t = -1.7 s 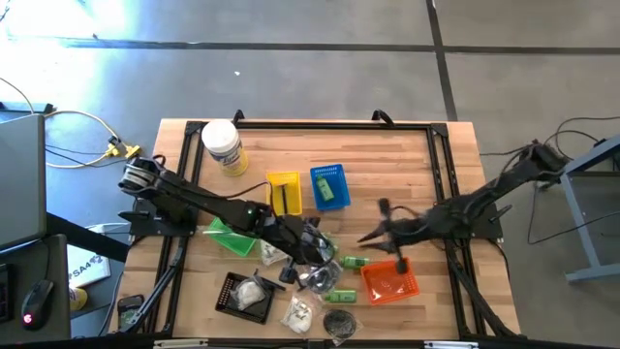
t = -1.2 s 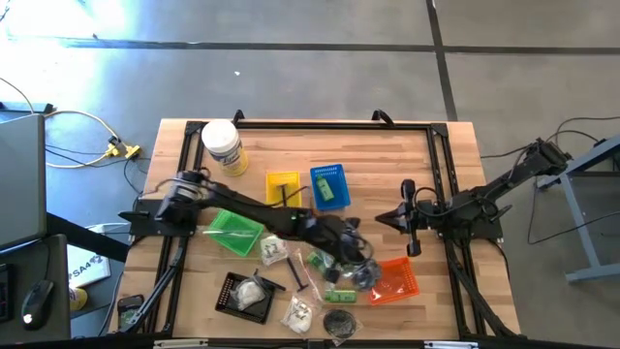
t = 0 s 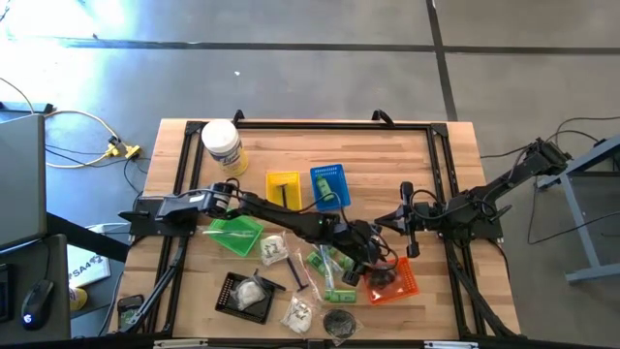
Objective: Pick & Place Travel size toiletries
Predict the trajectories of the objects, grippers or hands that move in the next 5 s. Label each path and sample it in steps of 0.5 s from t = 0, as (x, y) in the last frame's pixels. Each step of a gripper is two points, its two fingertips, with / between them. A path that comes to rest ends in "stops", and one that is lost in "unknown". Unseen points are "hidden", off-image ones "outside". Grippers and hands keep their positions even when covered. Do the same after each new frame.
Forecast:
robot's left gripper: (385, 262)/(381, 273) (335, 253)/(330, 262) (270, 237)/(270, 237) (248, 187)/(248, 187) stops
robot's right gripper: (375, 221)/(375, 221) (375, 222)/(375, 222) (371, 227)/(371, 227) (371, 211)/(371, 211) (374, 196)/(374, 196) (380, 197)/(380, 197) (377, 198)/(377, 198) (377, 194)/(377, 194) (375, 193)/(375, 192) (365, 191)/(365, 191) (344, 222)/(344, 222)

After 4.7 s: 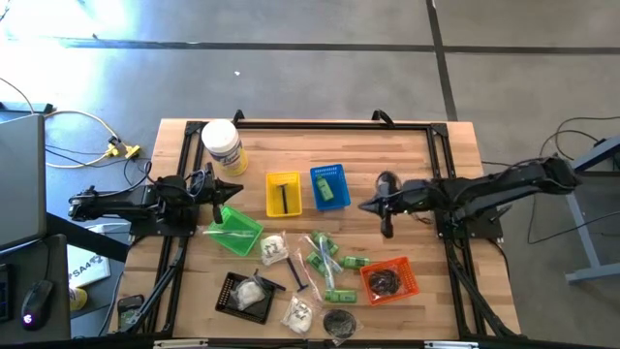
small green bottle: (355, 262) (355, 262) (355, 262) (355, 262) (355, 262) (354, 261) (351, 257) (346, 243) (338, 217) (329, 191) (332, 189)
robot's right gripper: (358, 207)/(358, 207) (343, 233)/(343, 233) (342, 264)/(342, 247) (343, 261)/(345, 245) (347, 271)/(348, 254) (347, 269)/(347, 253) (340, 255)/(339, 247) (339, 241)/(339, 234) (325, 211)/(326, 206) (315, 179)/(318, 175) (317, 182)/(320, 177)

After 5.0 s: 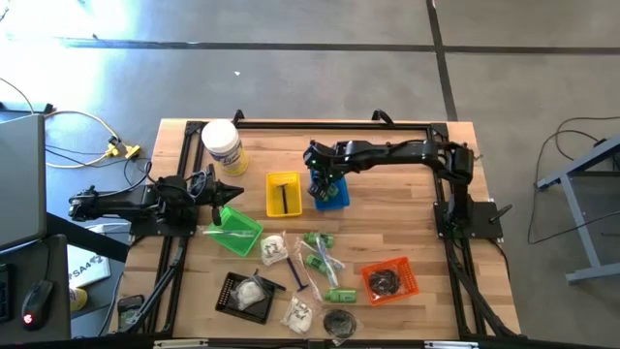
robot's left gripper: (244, 192)/(244, 192) (244, 192)/(244, 192) (244, 192)/(244, 192) (244, 192)/(244, 192) (244, 191)/(244, 191) (244, 189)/(244, 189) (244, 189)/(244, 189) (244, 189)/(244, 189) (250, 196)/(250, 196) (275, 205)/(275, 205) (296, 259)/(288, 268)
robot's right gripper: (317, 182)/(320, 177) (317, 185)/(322, 176) (304, 180)/(304, 171) (399, 158)/(399, 158) (401, 187)/(401, 187) (394, 194)/(394, 194) (389, 201)/(389, 201) stops

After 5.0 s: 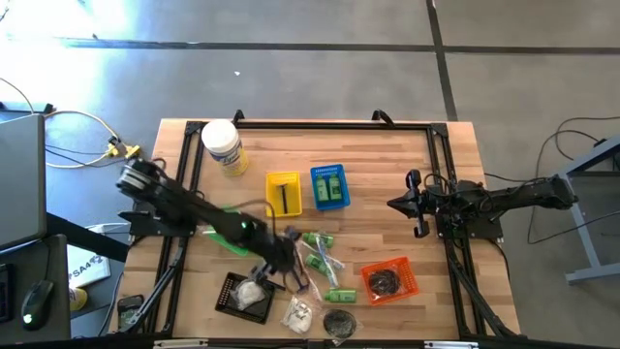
dark disposable razor: (295, 275) (295, 275) (296, 275) (298, 275) (304, 264) (305, 223) (292, 187) (288, 190) (288, 194) stops
robot's left gripper: (296, 259)/(288, 268) (302, 271)/(293, 279) (299, 271)/(291, 278) (298, 275)/(297, 276) (300, 270)/(299, 271) (304, 217)/(303, 219) (289, 191)/(290, 192) (285, 193)/(286, 193) (283, 196)/(285, 196) (284, 193)/(289, 195) (282, 192)/(282, 199)

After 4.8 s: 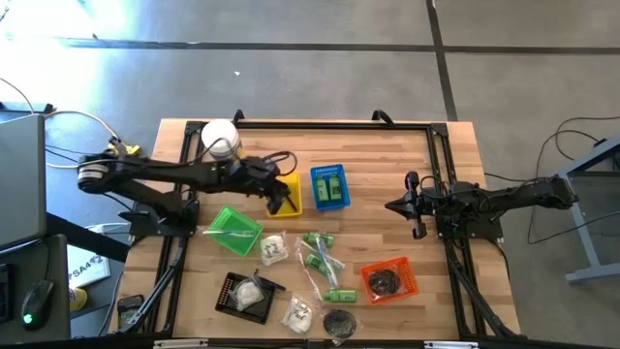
robot's left gripper: (288, 188)/(291, 192) (265, 195)/(265, 201) (259, 210)/(259, 210) (257, 216)/(257, 216) (257, 211)/(257, 211) stops
robot's right gripper: (385, 206)/(385, 206) (385, 203)/(385, 203) (384, 197)/(384, 197) (387, 202)/(387, 202) (376, 212)/(376, 212) (334, 245)/(335, 238) (327, 267)/(334, 252) (330, 258)/(335, 243) (329, 257)/(336, 243) (325, 264)/(332, 251) (324, 270)/(332, 257)

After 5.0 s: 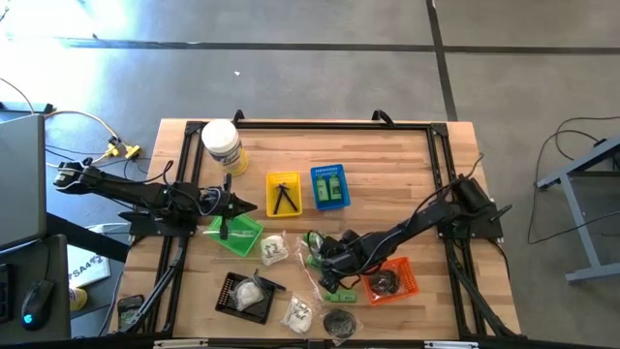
toothbrush in clear wrapper: (326, 261) (324, 257) (320, 252) (299, 238) (265, 219) (243, 217) (231, 226) (231, 234) stops
robot's left gripper: (257, 207)/(257, 207) (257, 207)/(257, 207) (257, 208)/(257, 208) (257, 211)/(257, 211) (235, 206)/(235, 206) (214, 185)/(214, 185) (215, 186)/(215, 186) (220, 188)/(220, 188) (232, 194)/(232, 194) (249, 203)/(249, 203) (250, 206)/(250, 206)
robot's right gripper: (324, 270)/(332, 257) (325, 258)/(329, 251) (324, 254)/(324, 254) (297, 234)/(297, 234) (271, 222)/(271, 222) (241, 217)/(241, 217) (233, 222)/(233, 222) (235, 231)/(234, 222) (274, 238)/(273, 233) (365, 216)/(365, 216) (398, 212)/(398, 212)

